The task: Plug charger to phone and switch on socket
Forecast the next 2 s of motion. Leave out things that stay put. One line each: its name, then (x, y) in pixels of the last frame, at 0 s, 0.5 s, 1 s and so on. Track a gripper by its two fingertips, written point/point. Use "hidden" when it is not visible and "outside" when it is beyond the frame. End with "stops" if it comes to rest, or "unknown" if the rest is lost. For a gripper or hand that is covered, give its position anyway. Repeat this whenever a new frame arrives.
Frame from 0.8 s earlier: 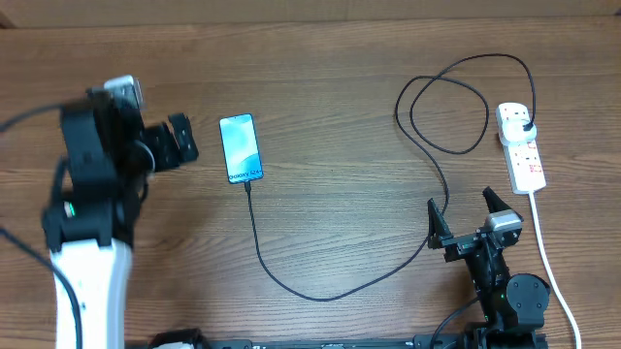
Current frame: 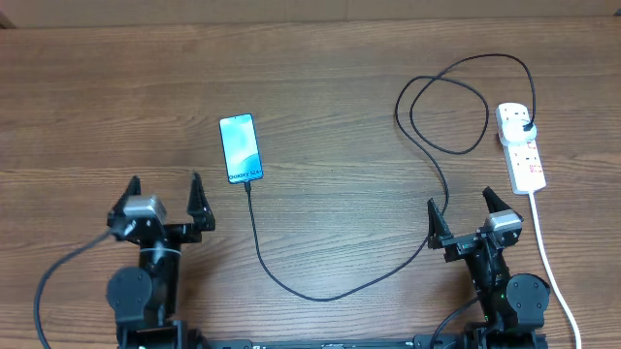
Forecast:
robot's left gripper: (139, 179)/(195, 174) (148, 193)/(206, 193) (158, 204)/(212, 204) stops

